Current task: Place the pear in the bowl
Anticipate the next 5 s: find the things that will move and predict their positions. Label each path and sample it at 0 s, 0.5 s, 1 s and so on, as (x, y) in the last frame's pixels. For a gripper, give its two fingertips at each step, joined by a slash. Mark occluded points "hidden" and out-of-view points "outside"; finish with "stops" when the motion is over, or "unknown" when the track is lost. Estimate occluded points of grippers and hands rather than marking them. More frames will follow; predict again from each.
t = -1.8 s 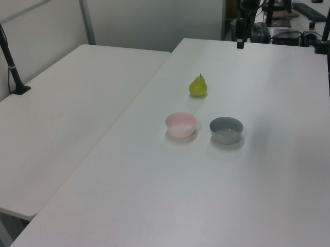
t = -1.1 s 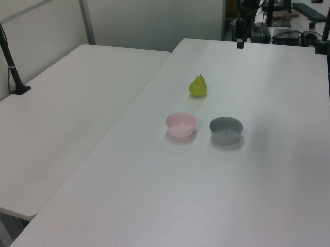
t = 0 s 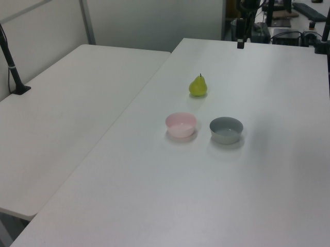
green pear: (198, 86) (198, 86) (198, 86) (198, 86) (198, 86) (198, 86) (198, 86) (197, 85) (198, 71) (198, 58) (195, 56)
gripper: (248, 38)/(241, 48) (243, 37)/(236, 47) (233, 39)/(224, 48) (218, 46)/(209, 57) (212, 59)/(204, 69) (207, 75)/(200, 86) (202, 82)/(195, 93) (200, 83)/(194, 92) (198, 74)/(192, 83) (202, 50)/(195, 59) (198, 52)/(192, 60)

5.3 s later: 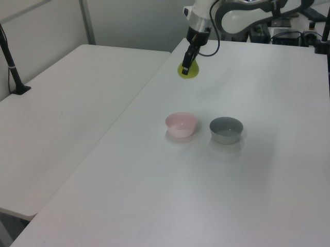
green pear: (188, 68) (182, 79) (181, 86) (185, 100) (181, 109) (181, 114) (182, 116) (183, 120) stops
gripper: (190, 64)/(185, 74) (184, 75)/(177, 86) (183, 82)/(177, 93) (187, 95)/(182, 107) (182, 105)/(177, 118) (182, 108)/(177, 121) (183, 110)/(178, 123) (184, 107)/(178, 124) (182, 103)/(176, 118) (192, 80)/(183, 94) (219, 49)/(212, 61)

